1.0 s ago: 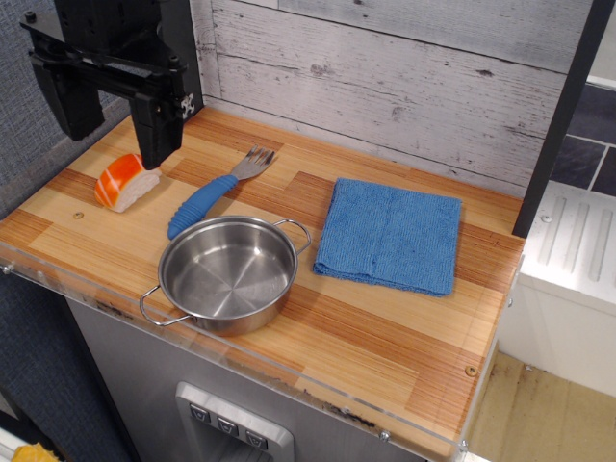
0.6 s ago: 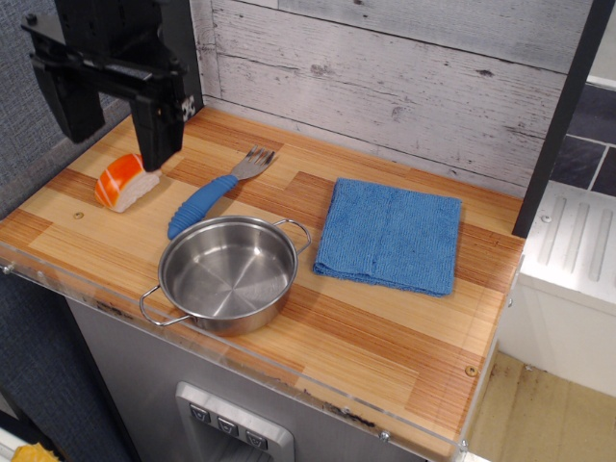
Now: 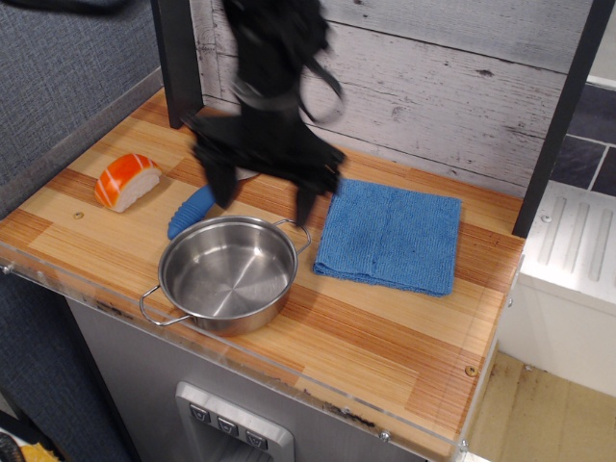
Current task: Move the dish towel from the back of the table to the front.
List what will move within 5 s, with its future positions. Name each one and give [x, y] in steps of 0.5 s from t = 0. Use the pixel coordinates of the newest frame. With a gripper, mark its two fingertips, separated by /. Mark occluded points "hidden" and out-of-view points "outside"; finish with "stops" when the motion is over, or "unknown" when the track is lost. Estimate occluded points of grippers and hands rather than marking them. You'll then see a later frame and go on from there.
blue dish towel: [390, 235] [390, 235] [390, 235] [390, 235] [386, 278] [376, 333] [330, 323] stops
steel pot: [228, 274] [228, 274] [228, 274] [228, 274] [228, 274] [225, 273] [207, 268] stops
black gripper: [223, 207]/[301, 226] [303, 211]/[372, 232] [340, 211]/[407, 233] [350, 228]/[415, 247] [348, 268]/[413, 294] [337, 317]/[404, 350] [290, 300]/[356, 331] [311, 217]/[380, 252] [242, 154]/[322, 178] [211, 141]/[293, 159] [202, 138]/[284, 156]

